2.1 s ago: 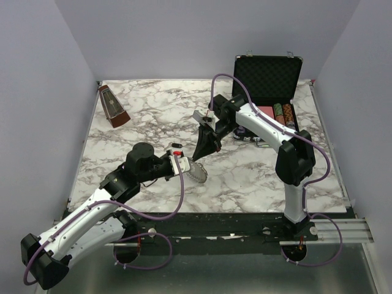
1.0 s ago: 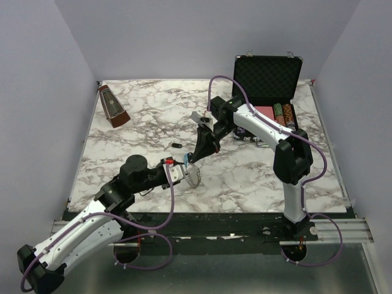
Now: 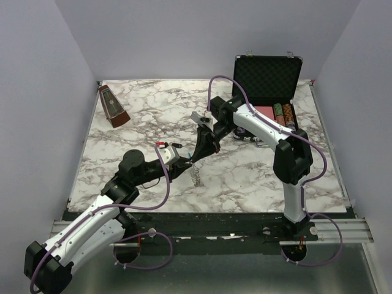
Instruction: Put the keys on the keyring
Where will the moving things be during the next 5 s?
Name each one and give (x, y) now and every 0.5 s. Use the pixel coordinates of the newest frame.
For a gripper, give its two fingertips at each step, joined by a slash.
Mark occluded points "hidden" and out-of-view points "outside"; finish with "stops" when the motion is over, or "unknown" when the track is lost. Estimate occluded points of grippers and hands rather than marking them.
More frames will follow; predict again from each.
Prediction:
large metal keyring with blue handle: (194, 170) (194, 170) (191, 170) (191, 170) (191, 170) (189, 170) (187, 169) (185, 167) (186, 167) (187, 167) (189, 170)
robot's left gripper: (191, 160)/(192, 163) (192, 164)/(192, 164) (191, 163)/(191, 163) (189, 160)/(189, 160) (189, 158)/(189, 158) (187, 159)/(187, 159) (186, 159)/(186, 159) stops
robot's right gripper: (192, 161)/(192, 161) (192, 161)/(192, 161) (192, 161)/(192, 161) (191, 159)/(191, 159) (191, 159)/(189, 157) (189, 160)/(188, 159) (187, 160)/(186, 159) (188, 157)/(187, 156) (189, 158)/(187, 157) (186, 157)/(184, 156) (184, 157)/(184, 157)

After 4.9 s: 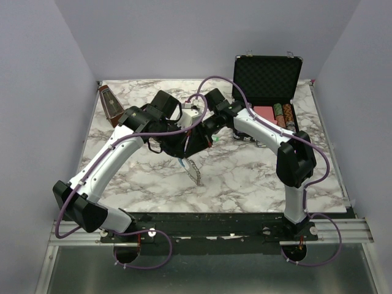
large metal keyring with blue handle: (190, 169) (181, 177) (178, 176) (182, 179) (186, 176) (186, 176) (185, 174) (185, 174) (186, 168) (184, 168) (187, 171)
key with black head: hidden hidden hidden (176, 167) (178, 165) (178, 165) (178, 165) (178, 167) (192, 159) hidden hidden
robot's left gripper: (185, 157)/(185, 157) (175, 149)/(183, 158) (172, 148)/(181, 161) (174, 154)/(179, 167) (178, 165)/(180, 170) (180, 164)/(181, 167) (181, 166)/(181, 166) (181, 167)/(181, 167) (185, 173)/(185, 173) (177, 162)/(180, 169) (169, 150)/(178, 163)
robot's right gripper: (184, 156)/(184, 156) (178, 165)/(178, 165) (178, 166)/(178, 166) (181, 165)/(181, 165) (183, 164)/(183, 164) (183, 164)/(183, 164) (183, 164)/(183, 164) (183, 163)/(183, 163) (184, 157)/(184, 157) stops

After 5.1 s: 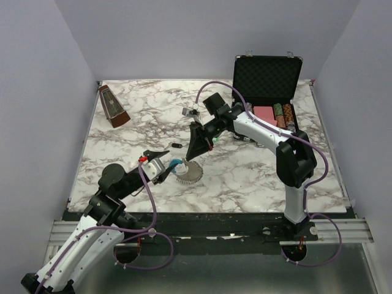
large metal keyring with blue handle: (187, 171) (188, 170) (189, 170) (190, 171) (189, 171) (186, 171) (187, 168) (189, 164) stops
key with black head: hidden hidden (182, 162) (182, 161) (181, 158) (180, 157) (183, 154) stops
robot's left gripper: (170, 151)/(177, 162) (179, 153)/(182, 159) (182, 156)/(185, 162) (182, 157)/(186, 163) (183, 156)/(187, 163) (176, 151)/(182, 158) (168, 145)/(177, 154) (170, 144)/(184, 157) (178, 163)/(189, 168) (163, 147)/(177, 166) (170, 144)/(178, 163)
robot's right gripper: (186, 159)/(186, 159) (186, 159)/(186, 159) (186, 159)/(186, 159) (186, 159)/(186, 159) (185, 158)/(185, 158) (184, 160)/(184, 160) (186, 152)/(186, 152) stops

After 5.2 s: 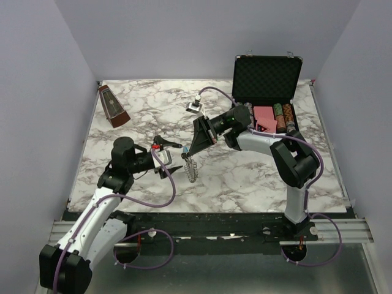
large metal keyring with blue handle: (190, 165) (190, 168) (190, 167) (193, 165) (190, 164) (166, 153) (144, 145) (165, 144) (212, 140) (258, 160) (257, 168)
key with black head: (184, 156) (184, 161) (183, 161) (183, 162) hidden hidden (130, 135) (128, 137) hidden hidden hidden
robot's left gripper: (177, 144)/(183, 164) (184, 143)/(188, 163) (188, 154)/(189, 164) (184, 164)/(184, 164) (181, 166)/(181, 166) (153, 145)/(153, 145) (136, 146)/(136, 146) (156, 135)/(156, 135) (209, 134)/(209, 134) (253, 152)/(253, 152) (243, 155)/(253, 153)
robot's right gripper: (188, 153)/(188, 153) (187, 157)/(187, 157) (187, 157)/(187, 157) (187, 157)/(187, 157) (191, 151)/(185, 154) (201, 136)/(195, 140) (198, 128)/(187, 129) (190, 118)/(175, 116) (190, 125)/(173, 120) (212, 133)/(188, 123) (208, 132)/(185, 122)

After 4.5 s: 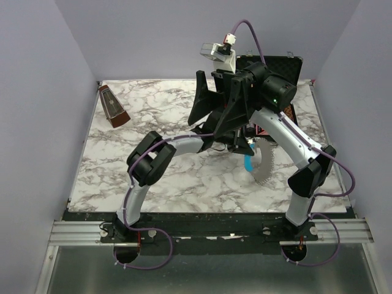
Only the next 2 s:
large metal keyring with blue handle: (258, 160) (257, 168) (256, 171) stops
robot's left gripper: (252, 152)/(252, 152) (243, 155)/(254, 153) (189, 130)/(201, 130) (138, 123)/(158, 125) (125, 127)/(146, 129)
robot's right gripper: (212, 133)/(188, 123) (208, 133)/(185, 123) (185, 61)/(180, 39) (228, 93)/(245, 85) (243, 92)/(262, 89)

